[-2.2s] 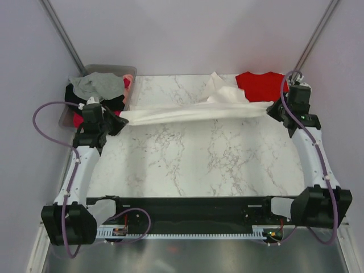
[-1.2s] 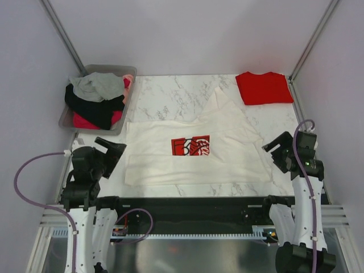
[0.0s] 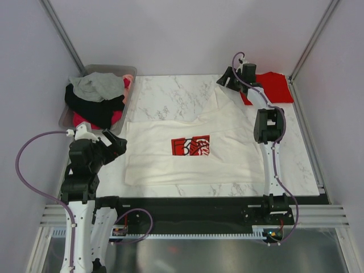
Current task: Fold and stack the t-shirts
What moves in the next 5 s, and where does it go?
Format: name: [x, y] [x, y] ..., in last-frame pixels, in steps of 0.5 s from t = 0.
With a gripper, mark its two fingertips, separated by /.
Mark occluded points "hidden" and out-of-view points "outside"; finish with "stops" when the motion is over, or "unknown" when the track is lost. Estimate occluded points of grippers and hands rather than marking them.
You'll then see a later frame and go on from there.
robot's left gripper: [109, 149]/[125, 140] [110, 150]/[125, 140] [111, 148]/[126, 139] [127, 124]/[140, 116] [136, 116]/[146, 110] [137, 117]/[148, 112] [141, 118]/[147, 115] [144, 114]/[144, 114] [134, 122]/[134, 122] [131, 129]/[131, 129] [120, 136]/[129, 130]
robot's right gripper: [217, 83]/[227, 86] [217, 87]/[221, 88] [218, 91]/[218, 91] [236, 96]/[236, 96] [253, 98]/[253, 98] [264, 104]/[264, 104] [264, 104]/[264, 104] [256, 98]/[256, 98] [251, 113]/[251, 113] [260, 138]/[260, 138] [258, 147]/[267, 159]

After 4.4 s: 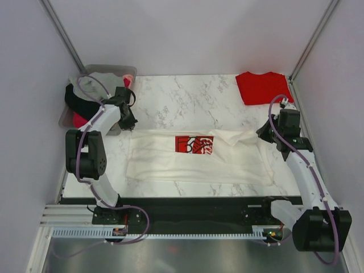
white t-shirt with red logo: [199, 156] [198, 156] [198, 156] [193, 147] [189, 143] [191, 138] [191, 137] stops
robot's left gripper: [132, 129]/[132, 129] [124, 134]/[131, 130] [145, 131]/[151, 129] [156, 147]/[159, 146] [165, 169]/[168, 167] [187, 162]/[191, 160] [174, 161]/[184, 158] [161, 191]/[171, 188] [164, 195]/[172, 193] [171, 190]/[172, 190] [170, 186]/[170, 186]
robot's right gripper: [258, 131]/[258, 131] [257, 149]/[266, 159] [240, 158]/[249, 169] [225, 129]/[234, 139] [198, 94]/[207, 102] [193, 84]/[200, 91] [207, 87]/[218, 96] [218, 175]/[229, 180] [218, 182]/[224, 185] [221, 184]/[221, 184] [225, 185]/[225, 185]

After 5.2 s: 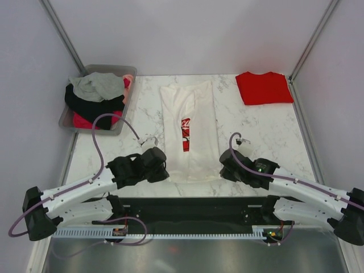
white t-shirt with red logo: [191, 133] [190, 121] [191, 118] stops
robot's left gripper: [168, 175]/[168, 175] [164, 135]/[164, 135] [164, 120]/[164, 120] [165, 121]/[165, 121] [151, 114]/[161, 109] [137, 153]/[148, 149] [135, 146]/[146, 144] [136, 147]/[147, 145] [150, 159]/[161, 154] [160, 154]/[167, 150] [169, 151]/[171, 149]
robot's right gripper: [222, 172]/[222, 172] [220, 130]/[220, 130] [218, 117]/[218, 117] [216, 116]/[216, 116] [212, 104]/[225, 108] [189, 133]/[201, 133] [185, 113]/[196, 114] [203, 99]/[216, 101] [221, 146]/[231, 149] [216, 144]/[221, 146] [218, 145]/[218, 146]

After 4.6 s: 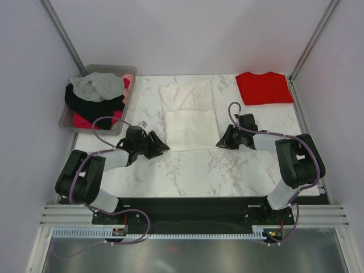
white t-shirt with red logo: [191, 117] [191, 117] [191, 128] [192, 146] [193, 150] [193, 148] [192, 145] [192, 139] [192, 137] [194, 140] [193, 145]
robot's left gripper: [162, 153]/[169, 149] [169, 151]/[170, 150] [169, 154]/[169, 154] [164, 171]/[164, 171] [165, 157]/[165, 157] [159, 140]/[159, 140] [159, 132]/[159, 132] [155, 128]/[161, 125] [163, 125]/[174, 120] [179, 153]/[188, 150] [169, 150]/[178, 149]
robot's right gripper: [218, 145]/[219, 146] [218, 146]/[218, 146] [221, 153]/[221, 153] [230, 164]/[230, 164] [231, 144]/[231, 144] [222, 128]/[222, 128] [216, 120]/[216, 120] [210, 112]/[216, 114] [214, 115]/[224, 119] [214, 142]/[218, 144] [215, 161]/[224, 165]

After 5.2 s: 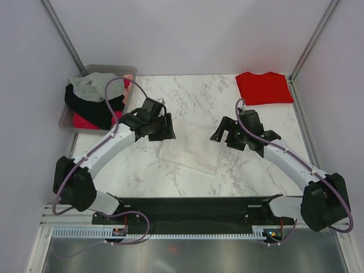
white t-shirt with red logo: [192, 147] [192, 147] [192, 147] [207, 136] [233, 109] [251, 87] [259, 77] [259, 81] [259, 85] stops
robot's left gripper: [163, 139]/[175, 137] [131, 145]/[147, 145] [120, 151]/[137, 150] [118, 150]/[135, 149] [117, 149]/[134, 146] [117, 147]/[133, 144] [116, 147]/[132, 144] [117, 147]/[133, 143] [116, 147]/[132, 143] stops
robot's right gripper: [212, 138]/[227, 145] [219, 140]/[233, 147] [219, 137]/[222, 139] [228, 125]/[228, 125] [250, 79]/[250, 79] [263, 66]/[263, 66] [273, 56]/[273, 56] [277, 62]/[277, 62] [282, 81]/[297, 89] [300, 44]/[315, 59] [245, 114]/[260, 124]

